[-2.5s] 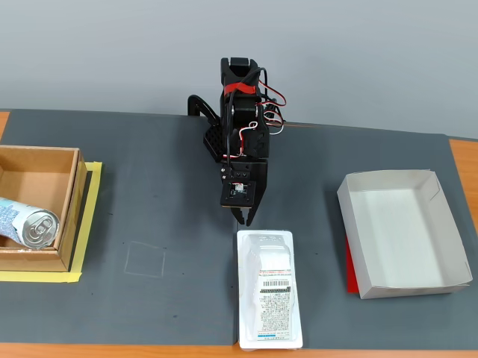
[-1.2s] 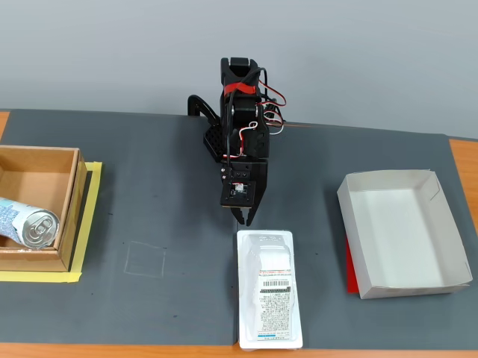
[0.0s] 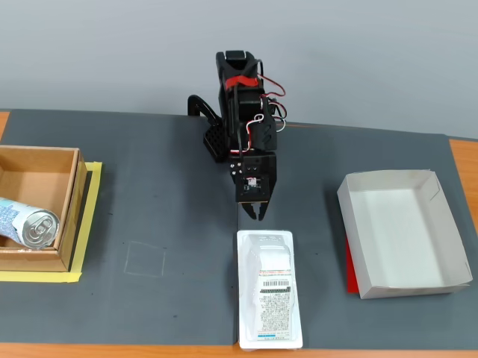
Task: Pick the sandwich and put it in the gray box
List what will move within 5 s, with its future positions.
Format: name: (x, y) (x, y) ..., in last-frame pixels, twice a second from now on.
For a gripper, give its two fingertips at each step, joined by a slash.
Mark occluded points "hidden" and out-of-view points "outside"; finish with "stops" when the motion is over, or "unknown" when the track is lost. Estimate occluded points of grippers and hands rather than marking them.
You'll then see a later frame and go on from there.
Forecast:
sandwich in white plastic package: (270, 289) (270, 289) (270, 289) (270, 289) (270, 289) (270, 289) (270, 289) (270, 289) (270, 289) (272, 290) (282, 286)
gripper: (258, 221)/(258, 221) (267, 219)/(267, 219) (276, 238)/(276, 238) (275, 245)/(275, 245) (284, 242)/(255, 247) (289, 242)/(253, 250) (296, 262)/(259, 270) (292, 266)/(256, 274) (290, 268)/(266, 273) (287, 269)/(279, 271) (291, 267)/(284, 269)

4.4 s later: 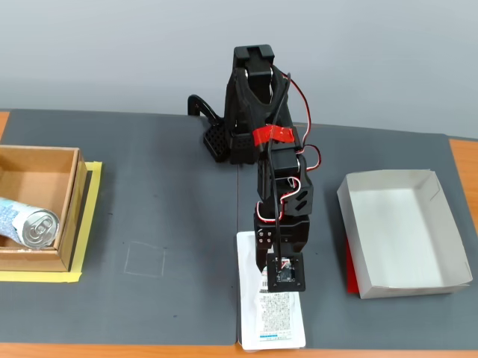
sandwich in white plastic package: (271, 290) (276, 288) (305, 276) (351, 253) (409, 224) (431, 227) (439, 232) (441, 233) (407, 236) stops
gripper: (288, 269)/(280, 271) (288, 269)/(280, 270) (301, 254)/(292, 256) (347, 222)/(339, 225) (400, 195)/(395, 200) (428, 198)/(425, 203) (439, 204)/(436, 210) (438, 207)/(435, 212) (438, 208)/(426, 229) (436, 210)/(426, 227) (418, 226)/(418, 226)

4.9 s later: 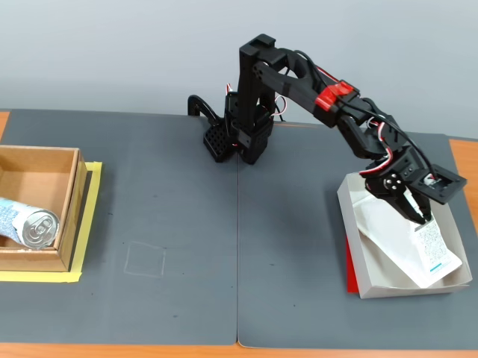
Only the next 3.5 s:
gripper: (423, 222)/(423, 223) (360, 241)/(360, 242) (263, 235)/(263, 235) (247, 227)/(247, 227) (245, 230)/(245, 230) stops

